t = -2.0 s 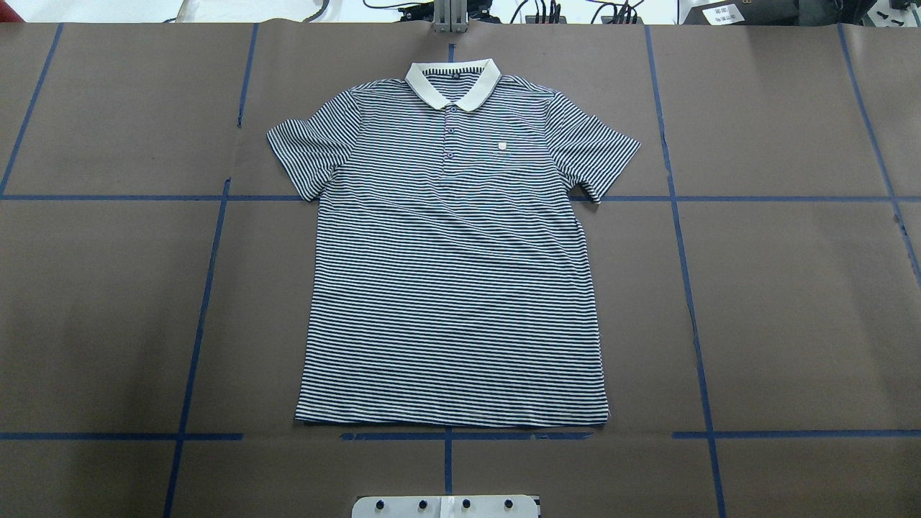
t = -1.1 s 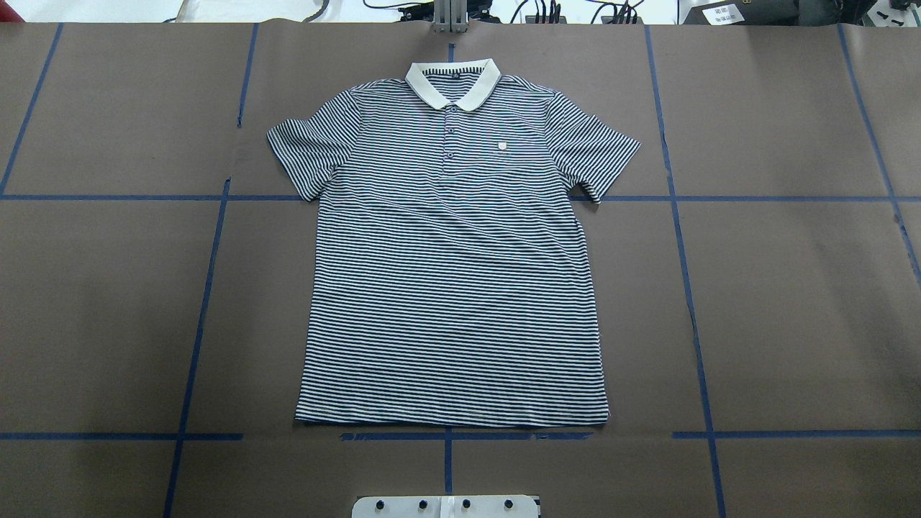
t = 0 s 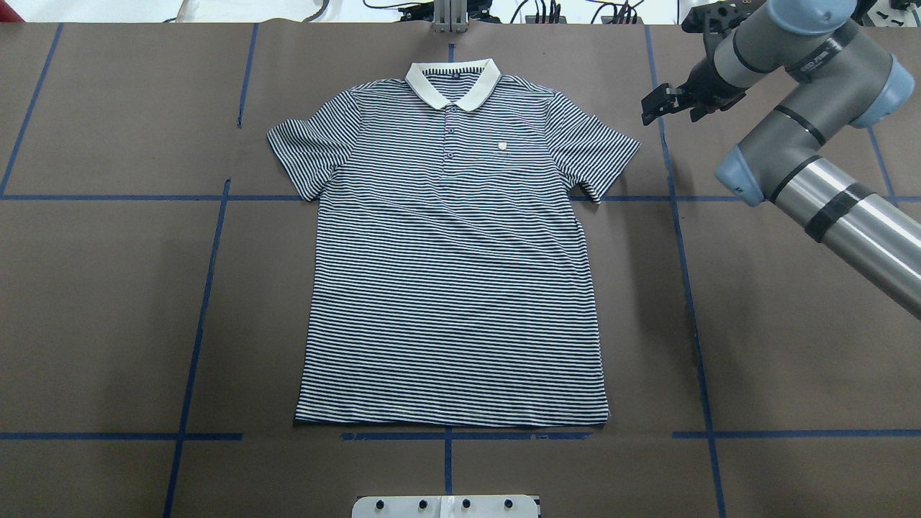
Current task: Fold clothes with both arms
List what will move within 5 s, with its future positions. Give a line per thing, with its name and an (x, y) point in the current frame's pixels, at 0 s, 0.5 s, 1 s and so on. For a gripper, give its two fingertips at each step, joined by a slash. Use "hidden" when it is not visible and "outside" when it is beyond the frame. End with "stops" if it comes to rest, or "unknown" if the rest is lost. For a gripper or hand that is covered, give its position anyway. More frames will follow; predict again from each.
robot's right gripper: (646, 121)/(690, 118) (622, 141)/(665, 136) (620, 154)/(660, 148) (622, 150)/(639, 147) (624, 144)/(624, 144) (616, 142)/(636, 137) (615, 146)/(650, 137) (622, 149)/(641, 145) (620, 143)/(630, 141) (613, 133)/(615, 133) (548, 119)/(550, 119)

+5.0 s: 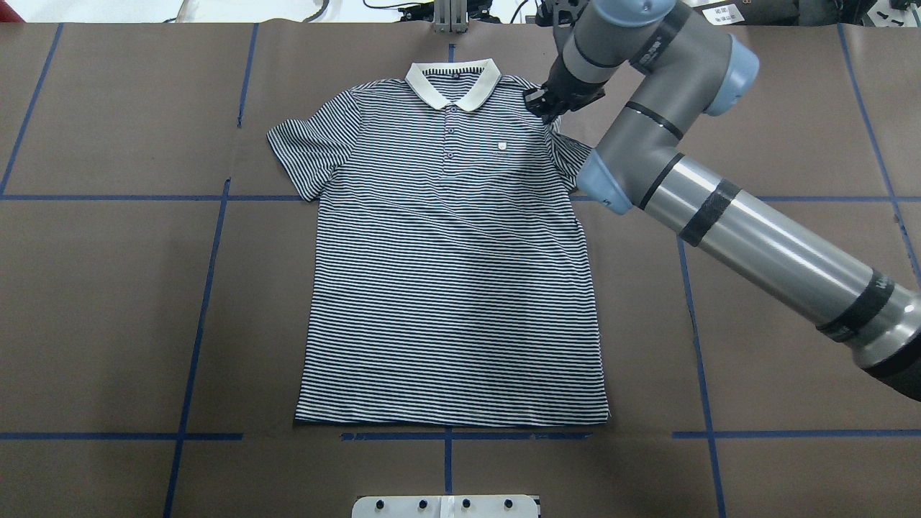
robot's right gripper: (546, 120)/(548, 119) (501, 122)/(503, 122) (486, 109)/(519, 104) (516, 104)/(566, 99) (550, 140)/(597, 138) (543, 153)/(574, 151) (541, 151)/(565, 150) (549, 151)/(551, 151) (533, 150)/(534, 150) (514, 180)/(517, 180) (505, 192)/(530, 188)

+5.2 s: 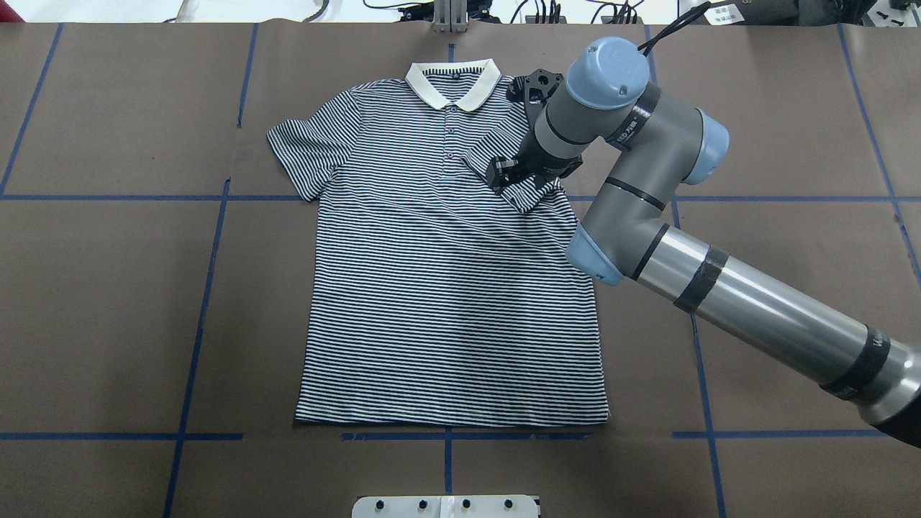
robot's left gripper: outside (18, 64)/(72, 70) (155, 86)/(205, 84) (252, 125)/(298, 121) (256, 133)/(302, 131) (256, 132)/(298, 132) (266, 133)/(291, 134) (280, 132)/(282, 132) (308, 112)/(310, 112) (381, 107)/(383, 107) (400, 109)/(413, 105)
robot's right gripper: (499, 189)/(535, 184) (532, 154)/(583, 152) (610, 134)/(669, 124) (661, 142)/(720, 130) (653, 141)/(713, 132) (643, 144)/(703, 138) (628, 151)/(687, 146) (624, 155)/(683, 149) (621, 158)/(678, 152) (615, 161)/(673, 157) (611, 166)/(669, 161)

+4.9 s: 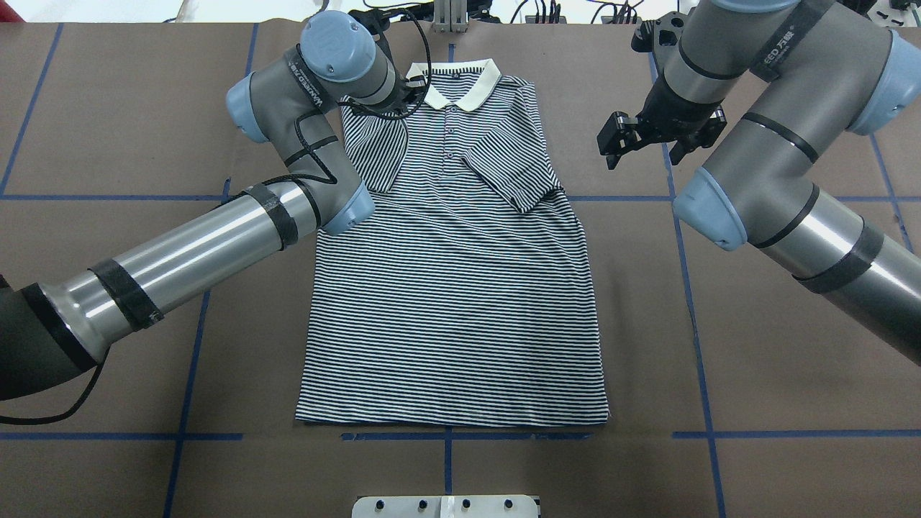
robot's left gripper: (399, 108)/(405, 107) (382, 120)/(419, 111) (306, 152)/(359, 148) (258, 168)/(315, 168) (257, 171)/(313, 171) (258, 173)/(314, 172) (260, 172)/(317, 171) (263, 170)/(320, 169) (262, 174)/(319, 173) (261, 284)/(317, 269) (287, 400)/(345, 380)
robot's right gripper: (612, 165)/(669, 161) (602, 175)/(660, 171) (586, 248)/(643, 252) (567, 362)/(626, 371) (563, 400)/(620, 408) (570, 400)/(626, 408) (578, 403)/(619, 408) (590, 407)/(607, 410) (590, 400)/(592, 401) (584, 379)/(586, 379) (577, 376)/(579, 377)

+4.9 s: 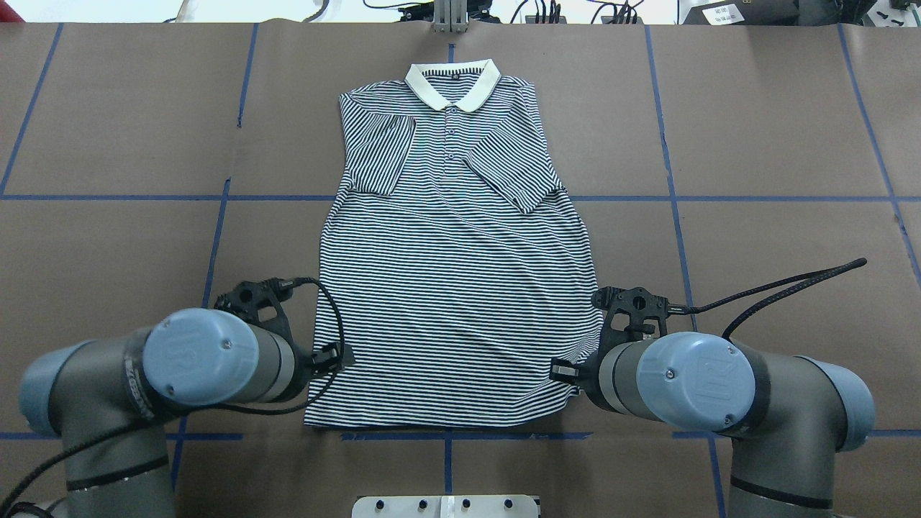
striped polo shirt: (453, 253) (453, 253) (452, 253) (452, 253) (451, 253) (451, 267) (452, 286) (453, 305) (449, 273) (440, 236) (436, 216)
robot's left gripper: (281, 379)/(339, 359) (292, 419)/(347, 399) (294, 420)/(341, 404) (295, 420)/(337, 405) (309, 416)/(328, 409) (325, 411)/(327, 411) (321, 417)/(322, 417) (319, 473)/(321, 473) (305, 385)/(307, 384) (274, 263)/(275, 262) (276, 184)/(277, 184)
robot's right gripper: (578, 377)/(580, 377) (577, 376)/(579, 377) (578, 376)/(580, 376) (578, 375)/(580, 375) (578, 374)/(580, 374) (579, 373)/(580, 373) (584, 388)/(585, 389) (607, 425)/(609, 425) (581, 339)/(582, 339) (585, 203)/(586, 202) (551, 140)/(552, 140)

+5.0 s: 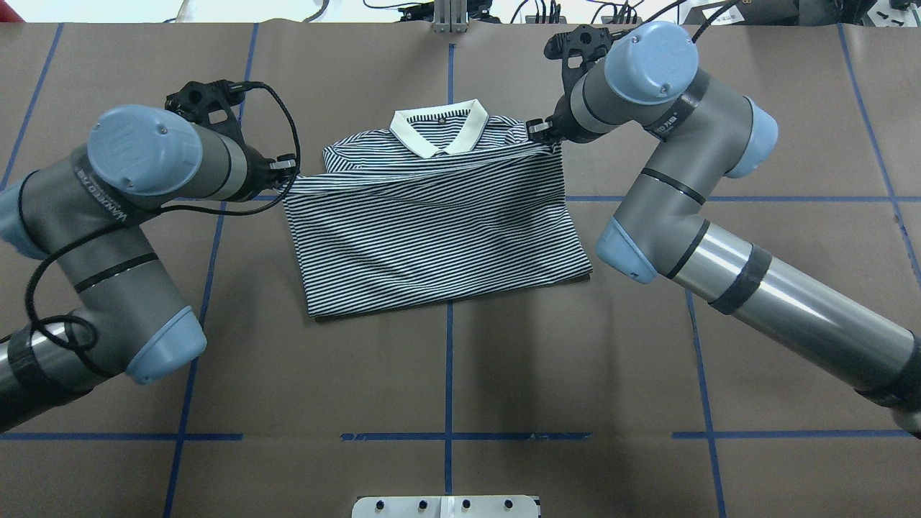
robot's left gripper: (276, 183)/(278, 183) (289, 154)/(290, 154) (290, 154)/(291, 154) (295, 152)/(296, 151) (297, 151)/(300, 150) (281, 156)/(318, 142) (278, 155)/(325, 137) (282, 150)/(330, 132) stops
robot's right gripper: (550, 139)/(552, 139) (546, 113)/(547, 113) (542, 106)/(543, 106) (543, 101)/(544, 101) (538, 102)/(539, 102) (533, 110)/(551, 107) (535, 141)/(579, 135) (550, 186)/(596, 185) (539, 218)/(585, 220) (547, 226)/(594, 228) (556, 235)/(584, 237)

